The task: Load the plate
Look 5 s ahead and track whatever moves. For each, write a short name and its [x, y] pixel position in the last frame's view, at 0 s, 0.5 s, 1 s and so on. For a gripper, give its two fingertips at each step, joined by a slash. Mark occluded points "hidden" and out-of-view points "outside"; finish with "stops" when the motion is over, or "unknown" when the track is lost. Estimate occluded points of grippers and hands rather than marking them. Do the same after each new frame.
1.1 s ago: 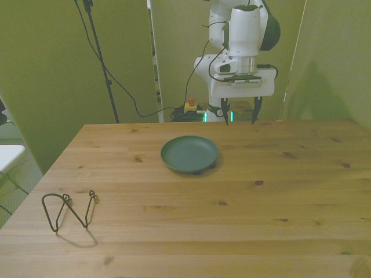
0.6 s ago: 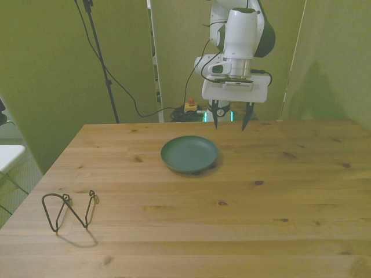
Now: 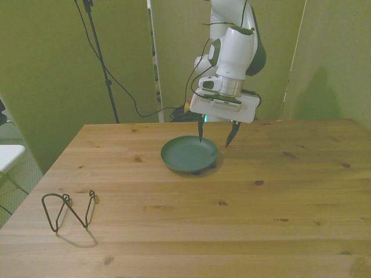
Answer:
green plate: [189, 154] [189, 154] [190, 153] [192, 151] [194, 150] [198, 150] [207, 150] [221, 139] [228, 128] [199, 126] [164, 130]
robot gripper: [201, 142]/[226, 148] [203, 147]/[228, 151] [207, 150]/[228, 154] [212, 152]/[225, 155] [216, 154]/[223, 156] [223, 154]/[225, 154] [233, 148]/[235, 149] [247, 128]/[250, 129] [254, 113]/[256, 114] [225, 108]/[227, 109] [190, 110]/[193, 112]

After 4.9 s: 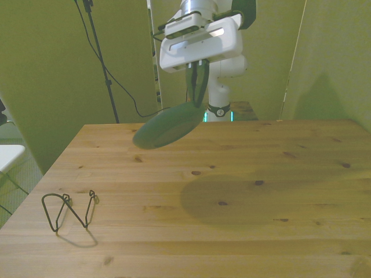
green plate: [169, 126] [144, 145] [144, 144] [99, 151] [61, 149] [48, 161] [42, 166] [27, 170] [45, 177] [51, 186] [51, 189]
robot gripper: [195, 106]/[198, 107] [171, 128]/[173, 129] [172, 127]/[174, 128] [119, 129]/[122, 131] [80, 126]/[82, 128] [63, 138]/[64, 141] [58, 144]/[60, 147] [43, 148]/[44, 150] [59, 153]/[61, 155] [66, 164]/[68, 166] [65, 167]/[65, 170]

